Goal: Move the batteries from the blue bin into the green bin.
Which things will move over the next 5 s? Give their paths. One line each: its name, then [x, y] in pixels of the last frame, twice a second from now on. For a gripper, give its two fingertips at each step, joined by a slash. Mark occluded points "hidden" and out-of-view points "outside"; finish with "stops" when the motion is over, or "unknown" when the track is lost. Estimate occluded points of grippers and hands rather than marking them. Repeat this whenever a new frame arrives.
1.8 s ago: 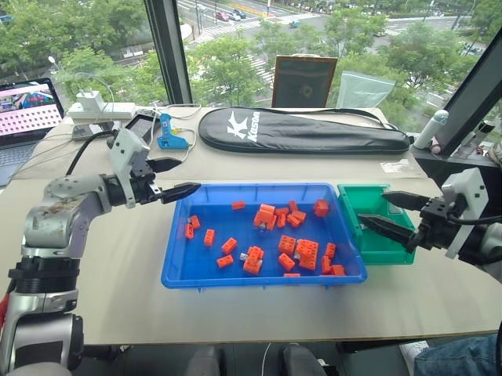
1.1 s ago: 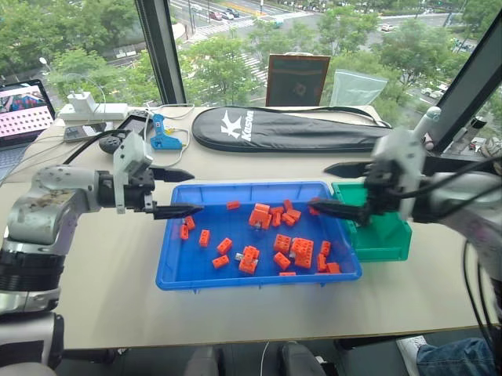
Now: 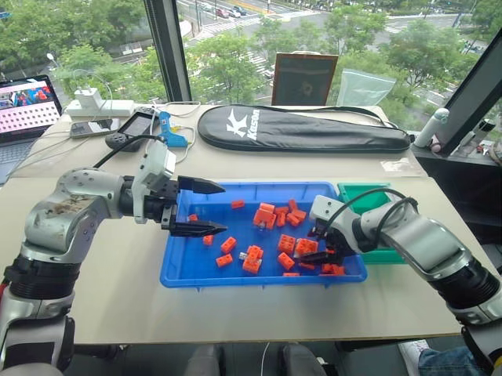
silver battery: [297, 251] [272, 243] [267, 241] [267, 241] [267, 241] [275, 232] [347, 224] [363, 213] hidden hidden hidden
square orange brick: [307, 248] [307, 219] [309, 208] hidden hidden hidden [305, 209] [302, 209] hidden hidden [304, 208]
square orange brick: [287, 244] [262, 240] [257, 239] stops
square orange brick: [266, 212] [266, 212] [266, 212] [266, 212] [266, 212] [267, 212] [267, 212] [263, 212] [265, 212] [264, 211] [294, 198]
left gripper: [226, 190]/[227, 228] [227, 190]/[229, 228] [227, 191]/[229, 229] [216, 199]/[216, 237] [208, 206]/[206, 245] [211, 205]/[209, 244] [223, 206]/[219, 245] [219, 208]/[216, 245] [211, 204]/[212, 240] [207, 198]/[210, 235] [210, 196]/[213, 232]
right gripper: [307, 235]/[298, 258] [311, 211]/[302, 228] [312, 206]/[302, 220] [290, 219]/[278, 241] [272, 228]/[262, 253] [276, 221]/[268, 244] [363, 184]/[346, 202] [360, 160]/[339, 183] [297, 183]/[281, 207] [267, 199]/[256, 216] [295, 190]/[285, 204]

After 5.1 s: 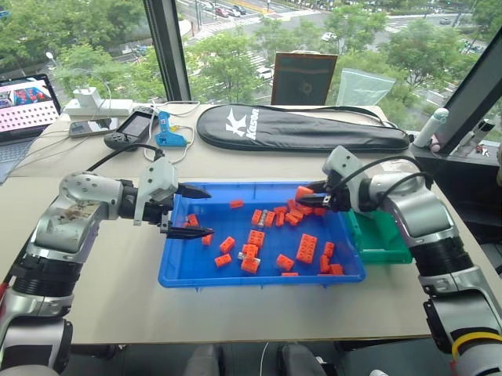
silver battery: [263, 219] [261, 218] [261, 218] [263, 216] [261, 216] [261, 216] [261, 216] [268, 210] [304, 180] [376, 207] hidden
square orange brick: [304, 194] [315, 233] [315, 233] [317, 234] [315, 234] [315, 234] [315, 234] [315, 234] [320, 236] [315, 233] [315, 233]
small orange brick: [270, 219] [267, 219] [267, 218] [279, 212] [308, 210] hidden [308, 223] hidden [313, 224] [307, 222] [307, 222]
left gripper: [212, 197]/[214, 232] [215, 193]/[217, 229] [210, 193]/[213, 229] [207, 191]/[212, 227] [210, 190]/[214, 225] [210, 190]/[214, 225] [205, 189]/[211, 224] [203, 188]/[211, 222] [209, 185]/[218, 219] [222, 180]/[227, 213] [220, 181]/[226, 215]
right gripper: [306, 186]/[296, 201] [278, 193]/[264, 219] [269, 204]/[256, 228] [280, 204]/[270, 220] [303, 202]/[292, 220] [271, 196]/[259, 221] [260, 198]/[247, 221] [271, 200]/[258, 220] [306, 172]/[294, 191] [381, 197]/[366, 219] [355, 155]/[338, 190]

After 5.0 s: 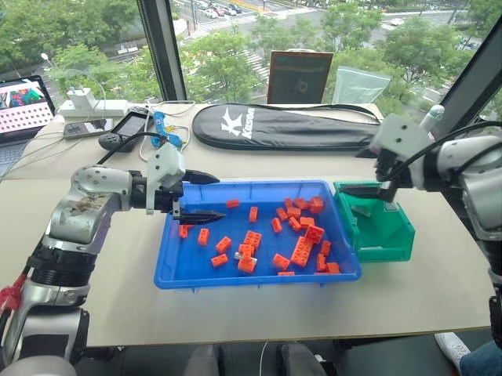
small orange brick: [248, 252] [249, 252] [249, 252] [255, 246] [289, 213] [289, 234] hidden hidden hidden hidden hidden
right gripper: [355, 155]/[338, 190] [280, 209]/[270, 243] [249, 234]/[240, 264] [252, 233]/[245, 253] [282, 201]/[274, 219] [261, 213]/[254, 242] [253, 226]/[248, 252] stops

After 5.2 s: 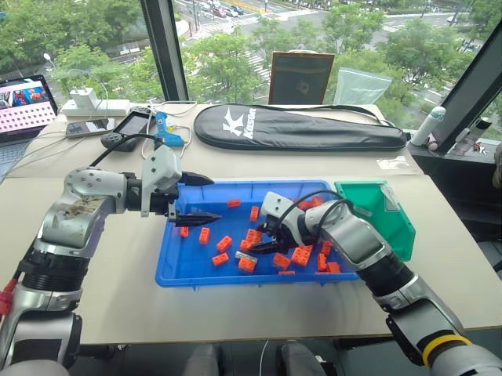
silver battery: [246, 257] [248, 257] [245, 257] [247, 257] [246, 257] [246, 255] [269, 238] [274, 234] stops
square orange brick: [253, 237] [267, 215] [311, 201] hidden [313, 201] [313, 201] [313, 201] [313, 201] hidden hidden hidden
orange brick: [248, 247] [261, 223] [307, 209] hidden [309, 208] [309, 208] hidden hidden hidden hidden hidden
square orange brick: [247, 265] [249, 265] [245, 265] [247, 265] [247, 265] [247, 259] [271, 243] [275, 240] stops
right gripper: [256, 229]/[248, 250] [271, 208]/[261, 229] [312, 186]/[298, 211] [264, 221]/[259, 252] [245, 240]/[238, 271] [246, 248]/[241, 265] [270, 233]/[264, 248] [270, 214]/[259, 242] [280, 206]/[269, 231] [279, 213]/[273, 229] [279, 222]/[271, 236]

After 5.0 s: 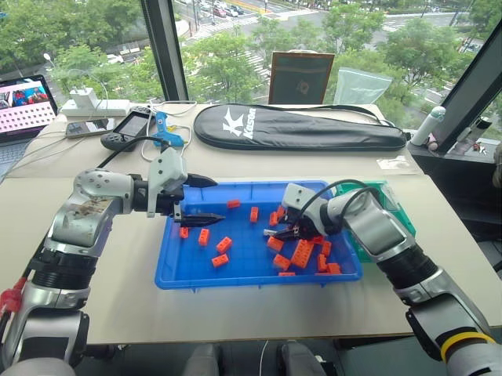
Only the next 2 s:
silver battery: [275, 234] [272, 237] [307, 198] [384, 206] [376, 242]
left gripper: [218, 183]/[224, 218] [217, 183]/[224, 218] [221, 181]/[229, 215] [230, 171]/[240, 202] [223, 153]/[238, 183]
right gripper: [279, 222]/[271, 236] [275, 230]/[270, 239] [310, 194]/[304, 202] [393, 190]/[381, 201] [419, 161]/[389, 182]

